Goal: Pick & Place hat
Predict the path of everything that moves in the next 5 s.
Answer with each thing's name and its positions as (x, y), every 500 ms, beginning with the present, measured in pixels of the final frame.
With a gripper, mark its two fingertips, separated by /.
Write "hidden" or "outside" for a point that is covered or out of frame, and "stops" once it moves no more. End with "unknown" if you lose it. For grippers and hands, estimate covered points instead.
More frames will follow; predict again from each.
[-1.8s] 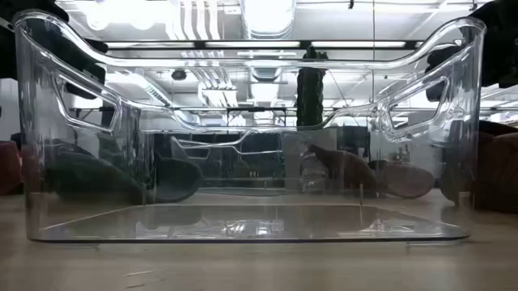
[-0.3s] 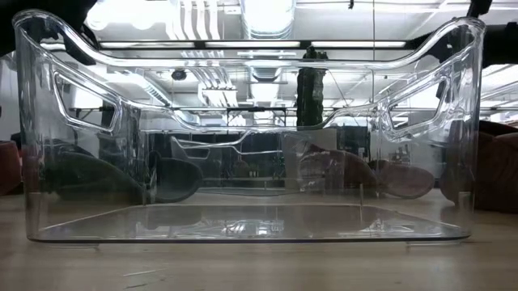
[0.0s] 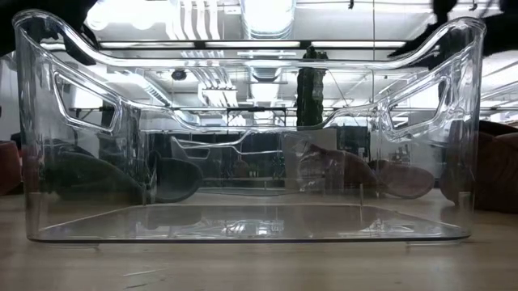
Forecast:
maroon cap: (368, 172) (368, 172) (368, 172) (369, 173) (378, 174) (378, 131) (323, 27) hidden (251, 34) (274, 99) (279, 116)
right gripper: (388, 56)/(411, 69) (407, 83)/(423, 104) (405, 141)/(422, 147) (384, 158)/(411, 162) (383, 162)/(397, 166) (388, 111)/(396, 114) outside outside (279, 20)/(295, 24) (282, 46)/(308, 50) (288, 53)/(314, 56)

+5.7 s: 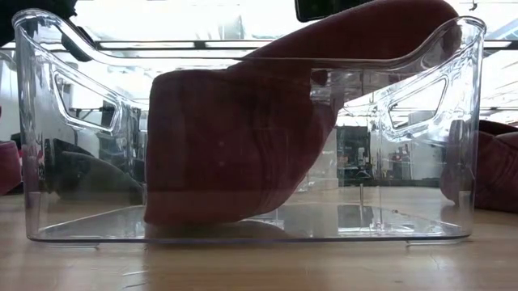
maroon cap: (279, 116) (274, 108) (239, 99) (235, 155) stops
left gripper: (96, 44)/(89, 61) (96, 44)/(89, 61) (96, 44)/(90, 61) (96, 46)/(90, 62) (119, 29)/(94, 70) (113, 43)/(91, 81) (88, 77)/(83, 95) (63, 112)/(74, 109) (31, 136)/(51, 128) (1, 149)/(22, 147) (0, 145)/(16, 150)
right gripper: (295, 53)/(317, 55) (291, 44)/(313, 47) (279, 32)/(308, 36) (303, 44)/(344, 39) (301, 35)/(348, 36) (307, 29)/(352, 33) (317, 24)/(356, 30) (328, 20)/(359, 26) stops

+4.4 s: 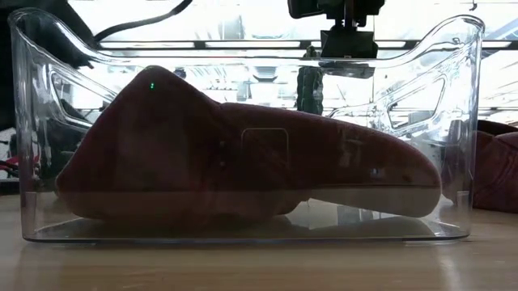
maroon cap: hidden hidden hidden hidden (10, 35) (50, 10) (87, 5) (92, 6) (112, 22) (131, 38) (155, 54)
left gripper: (2, 150)/(24, 145) (0, 145)/(16, 150) outside outside (0, 18)/(8, 20) outside outside outside outside outside outside
right gripper: (332, 18)/(361, 24) (329, 20)/(358, 26) (328, 20)/(357, 27) (314, 21)/(341, 24) (261, 20)/(281, 7) (247, 0)/(263, 2) (249, 0)/(265, 2) outside outside (227, 6)/(240, 10) (248, 40)/(261, 45)

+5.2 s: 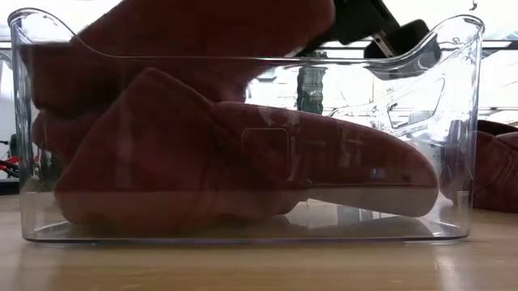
maroon cap: (166, 60) (187, 83) (193, 95) stops
right gripper: (263, 63)/(275, 68) (313, 52)/(348, 73) outside outside outside outside outside outside outside outside outside

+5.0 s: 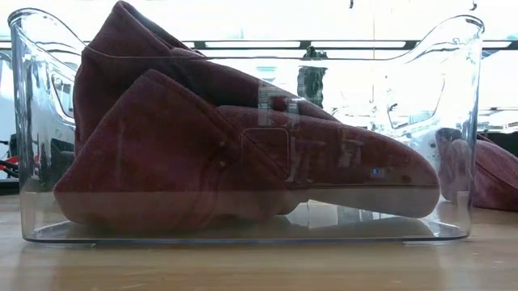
right gripper: outside outside outside (460, 24)/(486, 34) outside outside outside (496, 53)/(516, 55) (491, 127)/(516, 124) (495, 150)/(516, 154) (505, 162)/(516, 160)

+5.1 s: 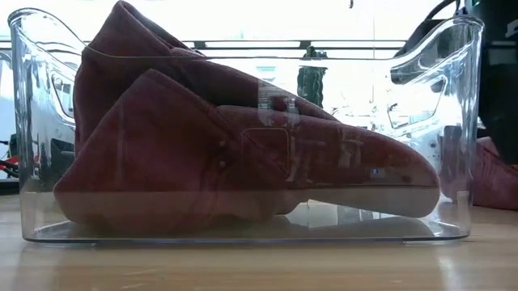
maroon cap: (233, 158) (233, 158) (233, 158) (233, 158) (249, 158) (274, 158) (290, 158) stops
maroon cap: (193, 97) (193, 97) (193, 97) (193, 97) (205, 97) (224, 97) (236, 97) stops
maroon cap: (487, 171) (473, 145) (415, 86) (317, 33) (272, 24) (266, 33) (262, 39) stops
clear plastic bin: (248, 141) (248, 141) (248, 141) (248, 141) (261, 141) (284, 140) (298, 139) stops
left gripper: outside outside outside outside outside outside outside outside (93, 12)/(81, 21) (98, 30)/(83, 48) (101, 40)/(85, 65)
right gripper: (507, 164)/(516, 162) (513, 107)/(516, 109) (449, 46)/(456, 47) outside outside outside (352, 53)/(376, 58) outside outside outside outside

